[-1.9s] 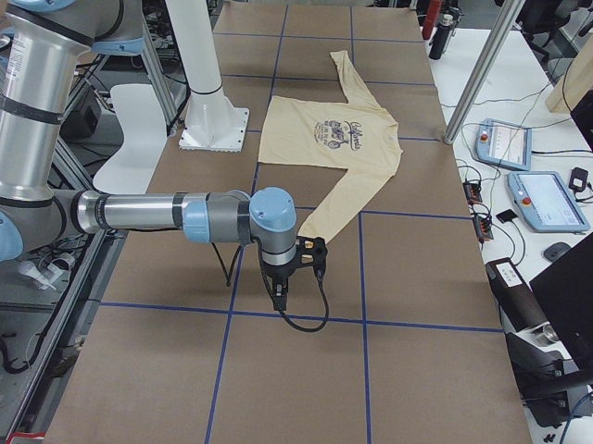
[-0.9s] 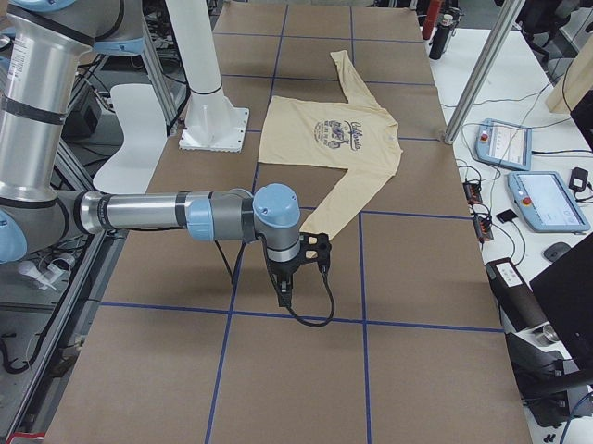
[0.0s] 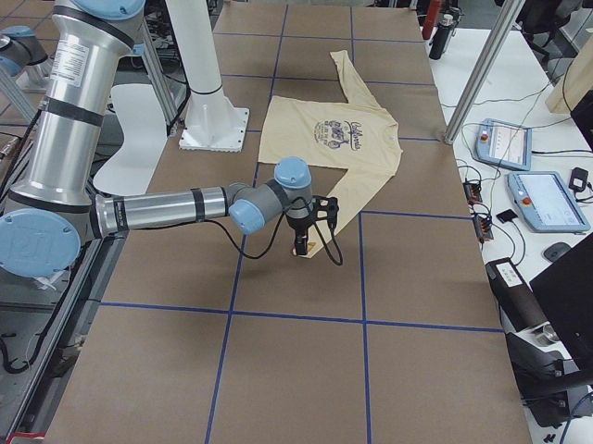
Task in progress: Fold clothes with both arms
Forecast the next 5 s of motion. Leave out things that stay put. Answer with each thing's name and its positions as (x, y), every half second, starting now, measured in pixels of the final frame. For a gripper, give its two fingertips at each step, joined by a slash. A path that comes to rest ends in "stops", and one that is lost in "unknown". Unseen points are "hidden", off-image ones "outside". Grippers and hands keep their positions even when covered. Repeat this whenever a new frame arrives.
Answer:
robot's right gripper: (306, 227)/(304, 252) (312, 226)/(308, 248) (314, 233)/(311, 251) (312, 237)/(308, 254) (310, 242)/(306, 258) (309, 245)/(306, 255) (308, 245)/(308, 245) (318, 201)/(318, 201) (349, 132)/(349, 132) (368, 87)/(368, 87) (370, 74)/(370, 74)

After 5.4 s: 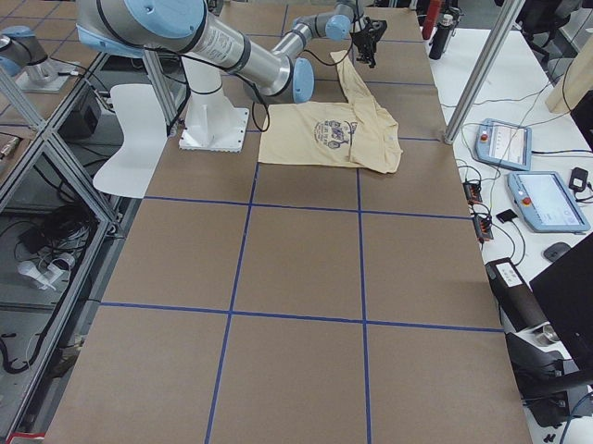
robot's left gripper: outside outside outside (342, 14)/(333, 20) (342, 31)/(334, 39) (339, 43)/(331, 51) (336, 48)/(330, 54) (333, 51)/(327, 56) stops
robot's right gripper: (373, 66)/(372, 68) (381, 53)/(372, 65) (375, 79)/(367, 94) (355, 123)/(350, 142) (342, 161)/(342, 183) (333, 185)/(335, 209) stops

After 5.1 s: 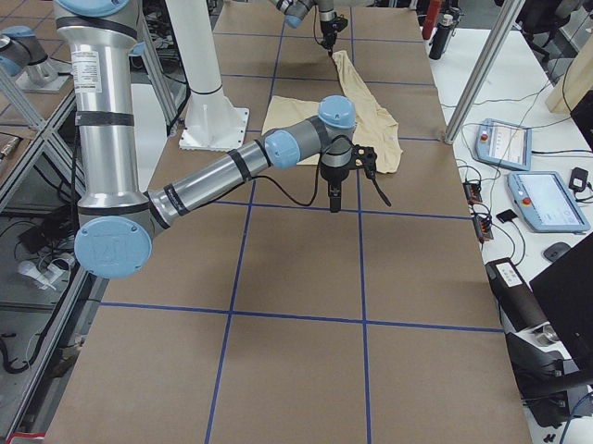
robot's left gripper: (331, 55)/(331, 55) (341, 53)/(341, 53) (349, 60)/(349, 60) (350, 100)/(349, 100) (345, 134)/(345, 134) (339, 138)/(340, 146) (328, 112)/(325, 123) (307, 75)/(300, 82) (290, 74)/(284, 82) (282, 85)/(278, 93) (280, 93)/(278, 98)
robot's right gripper: (333, 186)/(334, 211) (333, 186)/(334, 210) (333, 185)/(335, 210) (334, 185)/(335, 209) (334, 184)/(335, 208) (336, 180)/(336, 204) (333, 152)/(329, 175) (301, 132)/(293, 152) (278, 132)/(270, 150) stops

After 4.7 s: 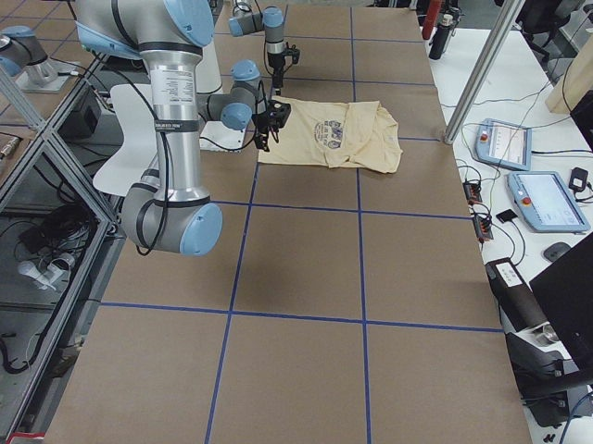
robot's left gripper: (281, 89)/(279, 96) (278, 96)/(277, 102) (278, 98)/(276, 103) (278, 96)/(276, 101) (277, 95)/(276, 100) (277, 96)/(275, 101) (276, 96)/(275, 101) stops
robot's right gripper: (276, 133)/(268, 151) (276, 133)/(268, 151) (276, 133)/(268, 151) (276, 133)/(268, 151) (276, 133)/(268, 151) (276, 133)/(268, 151) (276, 133)/(268, 151) (276, 133)/(267, 151) (275, 137)/(266, 154) (272, 147)/(264, 161) (263, 157)/(260, 161)

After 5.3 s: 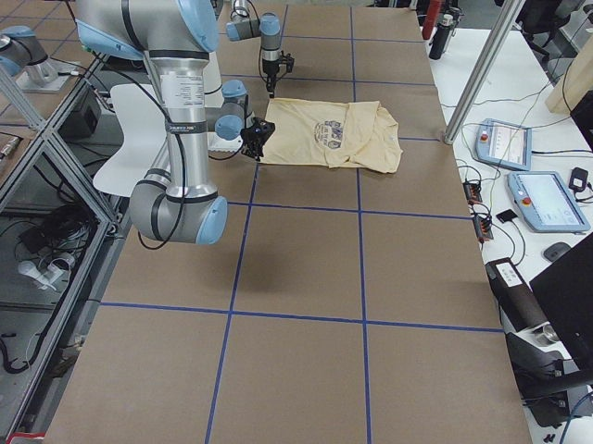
pale yellow long-sleeve shirt: (331, 134) (331, 134) (331, 134) (331, 134) (326, 131) (314, 125) (299, 128) (304, 130) (309, 131) (314, 133) (314, 133)
robot's left gripper: (272, 98)/(272, 98) (272, 98)/(272, 98) (272, 98)/(272, 98) (272, 97)/(272, 97) (268, 93)/(268, 93) (248, 63)/(248, 63) (257, 58)/(257, 58) (299, 67)/(299, 67) (320, 76)/(320, 76) (330, 94)/(330, 94) (329, 85)/(325, 93)
robot's right gripper: (262, 157)/(259, 161) (261, 160)/(258, 164) (261, 160)/(258, 165) (261, 159)/(260, 161) (265, 149)/(264, 149) (248, 113)/(248, 113) (261, 110)/(260, 110) (305, 121)/(305, 121) (335, 132)/(335, 132) (346, 147)/(345, 148) (356, 143)/(349, 158)

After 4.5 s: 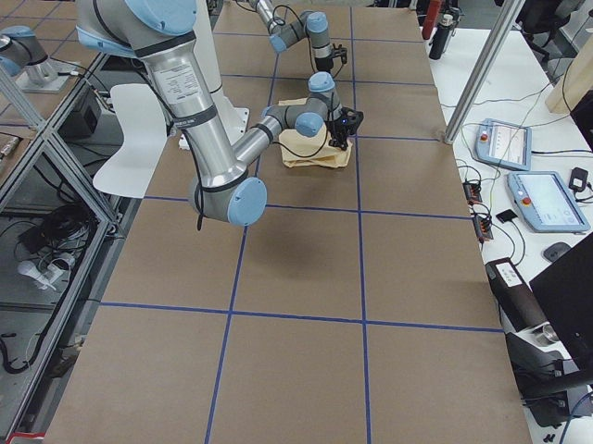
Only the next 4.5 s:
pale yellow long-sleeve shirt: (314, 133) (314, 133) (314, 133) (314, 133) (314, 133) (314, 133) (316, 131) (321, 125) (326, 119) (338, 115)
robot's left gripper: (330, 94)/(330, 94) (329, 86)/(326, 94) (310, 87)/(305, 95) (290, 96)/(284, 103) (282, 101)/(278, 107) (280, 103)/(277, 107) (279, 103)/(279, 103) (293, 90)/(292, 91) (343, 87)/(343, 88) (383, 92)/(383, 92)
robot's right gripper: (345, 147)/(345, 148) (356, 144)/(349, 157) stops

